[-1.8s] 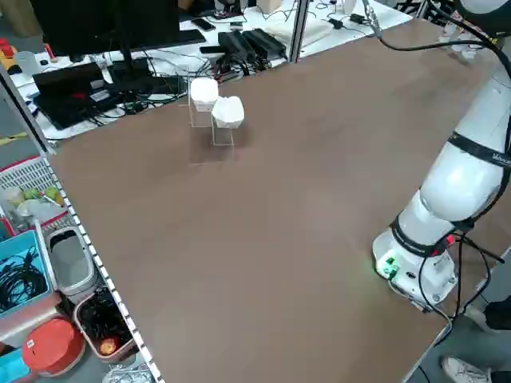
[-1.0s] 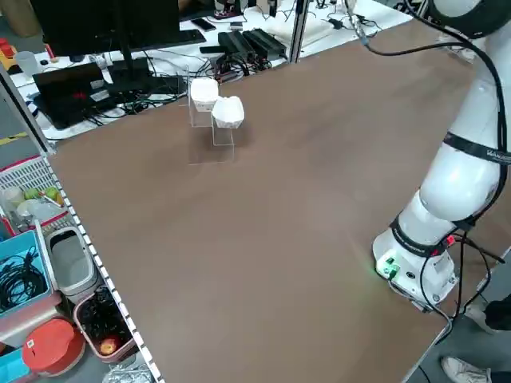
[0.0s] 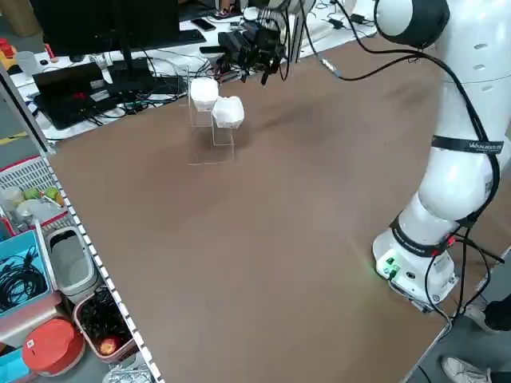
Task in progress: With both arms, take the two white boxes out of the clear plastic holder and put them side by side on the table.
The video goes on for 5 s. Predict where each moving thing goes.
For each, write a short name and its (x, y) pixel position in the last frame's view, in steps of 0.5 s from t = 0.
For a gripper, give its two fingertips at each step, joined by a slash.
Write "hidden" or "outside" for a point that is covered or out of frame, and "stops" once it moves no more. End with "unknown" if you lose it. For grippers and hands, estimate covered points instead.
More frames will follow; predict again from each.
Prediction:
white box: (228, 112) (228, 112) (228, 112) (233, 105) (256, 98) (304, 96) (351, 94) (372, 94) (374, 96) stops
left gripper: (243, 81)/(263, 85) (239, 97)/(254, 100) (236, 113)/(246, 116) (242, 111)/(247, 114) (267, 100)/(270, 105) (313, 95)/(317, 101) (358, 89)/(364, 97) (374, 84)/(380, 90) (368, 78)/(377, 81) (363, 73)/(374, 73) (325, 72)/(338, 75)

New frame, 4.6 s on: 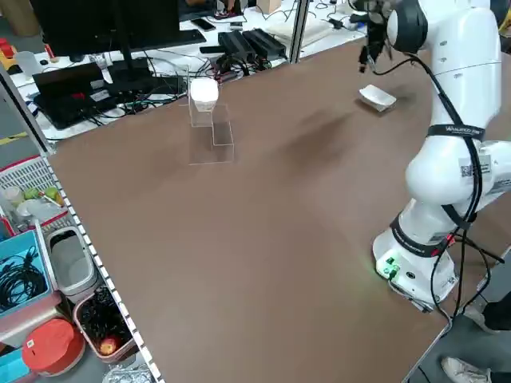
white box: (204, 93) (204, 93) (204, 93) (204, 93) (204, 93) (203, 92) (222, 86) (268, 70) (306, 77) (344, 83) (371, 91)
left gripper: (362, 72)/(373, 71) (315, 72)/(329, 76) (269, 73)/(285, 81) (223, 73)/(241, 85) (207, 88)/(226, 98) (209, 92)/(218, 99) (230, 86)/(233, 91) (274, 68)/(278, 74) (311, 73)/(314, 80) (349, 79)/(351, 86) (375, 85)/(377, 93)
right gripper: outside outside outside (386, 81)/(400, 85) (380, 92)/(393, 95) (380, 96)/(390, 98) (380, 96)/(388, 96) (381, 91)/(386, 90) outside outside outside

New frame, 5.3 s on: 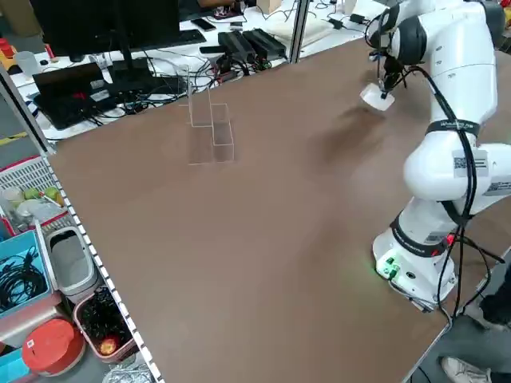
left gripper: (381, 90)/(383, 98) (368, 74)/(374, 76) (356, 58)/(364, 55) (339, 43)/(351, 36) (305, 34)/(323, 26) (289, 24)/(310, 16) (286, 18)/(308, 10) outside outside outside outside
right gripper: outside outside outside (385, 68)/(391, 68) (382, 68)/(387, 71) (380, 64)/(386, 70) (381, 58)/(390, 65) (384, 52)/(396, 58) (387, 46)/(402, 50) (382, 64)/(395, 66) (379, 79)/(390, 79)

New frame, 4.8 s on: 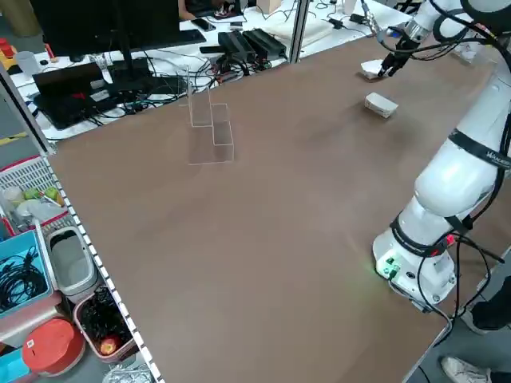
white box: (381, 105) (381, 105) (381, 105) (381, 105) (383, 90) (385, 75) (388, 60) (398, 44) (407, 28) (409, 36) (406, 47)
right gripper: (379, 75)/(390, 76) (380, 84)/(390, 84) (380, 94)/(389, 93) (380, 103)/(388, 101) (384, 87)/(392, 86) (389, 71)/(397, 71) (394, 56)/(402, 56) (403, 42)/(409, 43) (412, 28)/(417, 30) (415, 38)/(420, 38) (411, 48)/(416, 49)

